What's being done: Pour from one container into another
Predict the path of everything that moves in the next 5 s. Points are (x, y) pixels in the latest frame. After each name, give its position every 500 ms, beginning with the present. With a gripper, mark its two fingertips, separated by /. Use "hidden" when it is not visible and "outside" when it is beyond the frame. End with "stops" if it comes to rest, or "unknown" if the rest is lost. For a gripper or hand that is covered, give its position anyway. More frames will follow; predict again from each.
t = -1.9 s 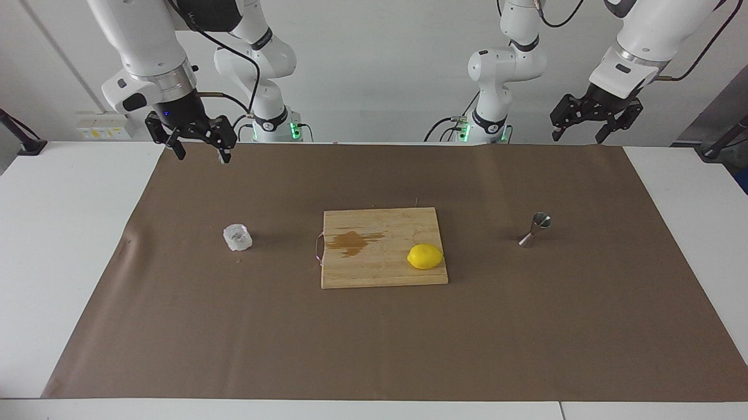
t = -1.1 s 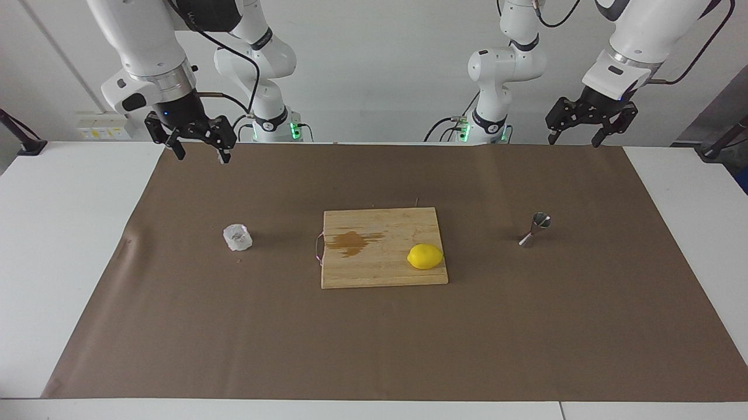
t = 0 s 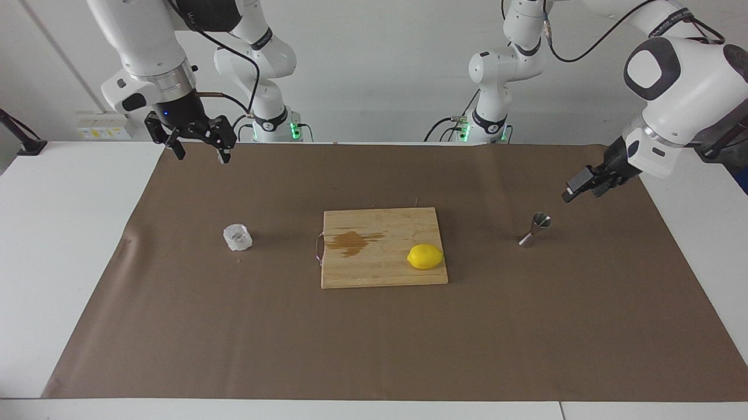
robot's left gripper: (568, 199)/(595, 194) (560, 201)/(578, 189) (560, 204)/(556, 183) (560, 217)/(543, 192) (559, 223)/(537, 198) (556, 227)/(533, 203) (559, 232)/(534, 208) (555, 233)/(532, 210) (557, 234)/(533, 210) (556, 234)/(532, 211) (548, 232)/(531, 216)

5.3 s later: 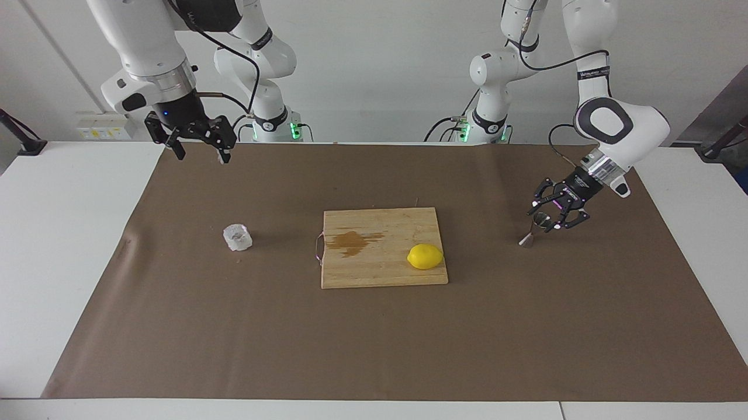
metal jigger: (534, 230) (534, 230) (534, 230) (522, 231) (486, 236) (430, 238) (379, 231) (356, 228) stops
robot's left gripper: (548, 232)/(532, 216) (549, 232)/(533, 216) (547, 231)/(534, 218) (544, 232)/(531, 218) (505, 233)/(492, 217) (441, 238)/(427, 224) (379, 224)/(368, 211) (360, 227)/(351, 214) (359, 226)/(350, 213) (370, 228)/(353, 205) (410, 226)/(402, 200)
robot's right gripper: (184, 157)/(226, 160) (184, 157)/(226, 160) (184, 157)/(226, 160) (184, 157)/(226, 160) (184, 157)/(226, 160) (184, 157)/(226, 160) (184, 157)/(226, 160) (182, 157)/(223, 160) (177, 157)/(219, 160) (178, 162)/(221, 164) (182, 179)/(225, 171)

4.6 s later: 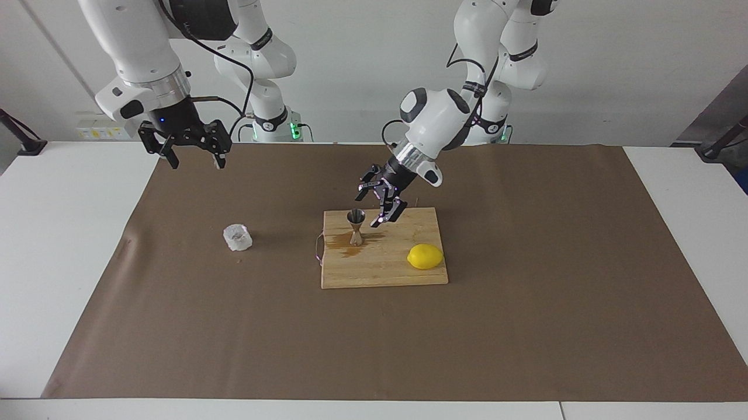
small clear glass: (237, 237) (237, 237) (237, 237) (237, 237) (237, 237) (237, 237) (237, 237) (239, 237) (242, 238) (260, 236) (288, 232)
robot's left gripper: (374, 226)/(358, 202) (417, 226)/(413, 200) (472, 237)/(481, 214) (532, 240)/(551, 224) (569, 221)/(600, 217) (585, 186)/(623, 185) (580, 158)/(622, 158) (575, 151)/(618, 151) (570, 152)/(612, 152) (569, 152)/(609, 153) (564, 152)/(603, 152)
robot's right gripper: (178, 165)/(222, 165) (183, 182)/(226, 172) (188, 198)/(220, 175) (193, 214)/(214, 187) (210, 232)/(224, 205) (223, 245)/(235, 219) (228, 249)/(240, 223) (234, 254)/(245, 228) (240, 250)/(245, 236) (259, 249)/(265, 235) (284, 247)/(290, 232)

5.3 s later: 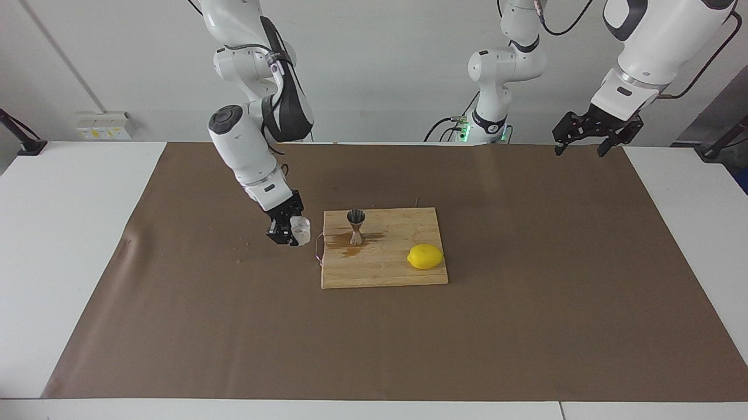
small clear glass: (298, 231) (315, 226) (327, 227) (334, 220) (335, 220) (337, 218) (337, 213) stops
robot's right gripper: (297, 245)/(303, 230) (312, 240)/(317, 226) (323, 241)/(326, 227) (334, 232)/(334, 219) (337, 231)/(334, 219) (337, 231)/(333, 219) (336, 226)/(331, 214) stops

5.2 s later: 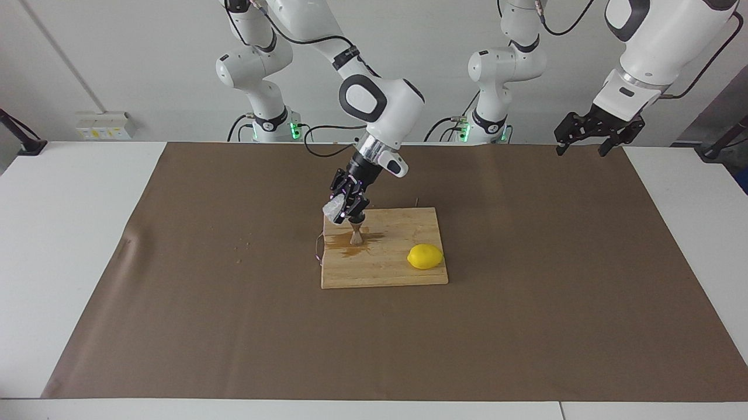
small clear glass: (337, 209) (337, 212) (328, 215) (314, 219) (299, 226) (280, 229) (255, 229) (234, 228) stops
robot's right gripper: (337, 222)/(331, 211) (337, 225)/(332, 214) (329, 227)/(327, 214) (310, 231)/(312, 217) (295, 239)/(299, 224) (276, 242)/(279, 226) (255, 242)/(257, 227) (234, 241)/(236, 227) (223, 241)/(224, 227) (232, 246)/(234, 221) (242, 237)/(248, 210)

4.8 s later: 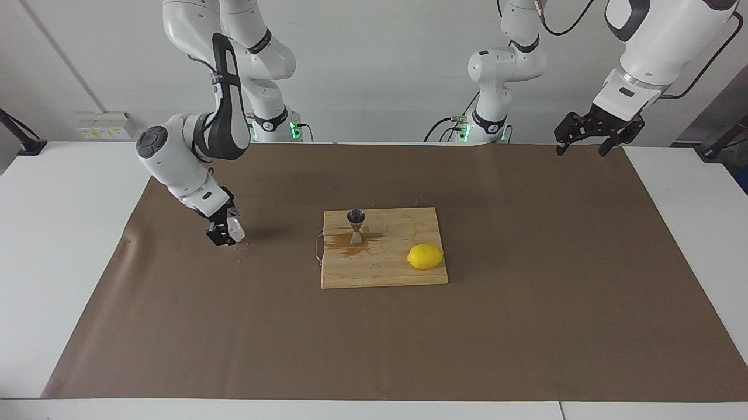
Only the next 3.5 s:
robot's right gripper: (233, 243)/(236, 217) (242, 220)/(253, 193) (227, 213)/(247, 187) (204, 205)/(239, 182) (172, 191)/(218, 177) (171, 164)/(219, 161) (177, 155)/(221, 158) (185, 153)/(227, 157)

